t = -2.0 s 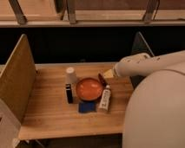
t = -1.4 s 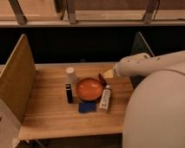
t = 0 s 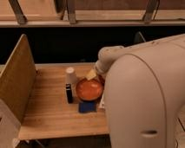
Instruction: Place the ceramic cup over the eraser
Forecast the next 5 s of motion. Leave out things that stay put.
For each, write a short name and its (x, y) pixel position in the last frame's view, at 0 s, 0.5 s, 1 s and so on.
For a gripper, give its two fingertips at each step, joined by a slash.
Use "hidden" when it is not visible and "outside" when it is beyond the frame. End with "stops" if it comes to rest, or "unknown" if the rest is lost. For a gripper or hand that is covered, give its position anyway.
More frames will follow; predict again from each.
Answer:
white cup: (71, 75) (71, 75) (71, 75) (71, 75) (71, 75) (71, 75) (72, 74) (72, 70) (71, 64) (70, 58) (77, 59)
robot's right gripper: (90, 79)/(104, 70) (84, 77)/(94, 66) (84, 75)/(93, 64) (77, 75)/(82, 62) (72, 78)/(76, 65) (68, 81)/(71, 70) (69, 79)/(70, 73) (69, 69)/(69, 68) (68, 60)/(69, 59) (67, 54)/(67, 53) (74, 56)/(74, 55)

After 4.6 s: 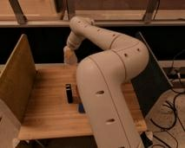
white cup: (70, 57) (79, 59) (80, 60) (73, 67) (68, 68) (66, 71) (65, 74) (67, 79) (68, 83) stops
robot's right gripper: (68, 55)/(68, 54) (76, 56)/(76, 55) (77, 57)/(78, 56) (71, 64)/(71, 63) (65, 64)/(66, 63) (64, 68)/(64, 67) (62, 69)/(63, 68) (64, 74)/(65, 73) (65, 78)/(66, 77) stops

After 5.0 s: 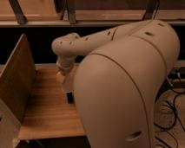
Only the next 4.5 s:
white cup: (68, 84) (70, 86) (71, 90) (70, 95) (67, 93) (66, 92) (70, 91) (72, 90) (72, 92) (72, 94)
robot's right gripper: (64, 79)/(64, 78) (66, 81)/(66, 80) (69, 85)/(69, 84) (65, 90)/(65, 89) (63, 88)/(63, 87) (59, 88)/(59, 87) (64, 86)/(64, 85) (68, 87)/(68, 86) (67, 92)/(68, 86) (66, 97)/(69, 81)

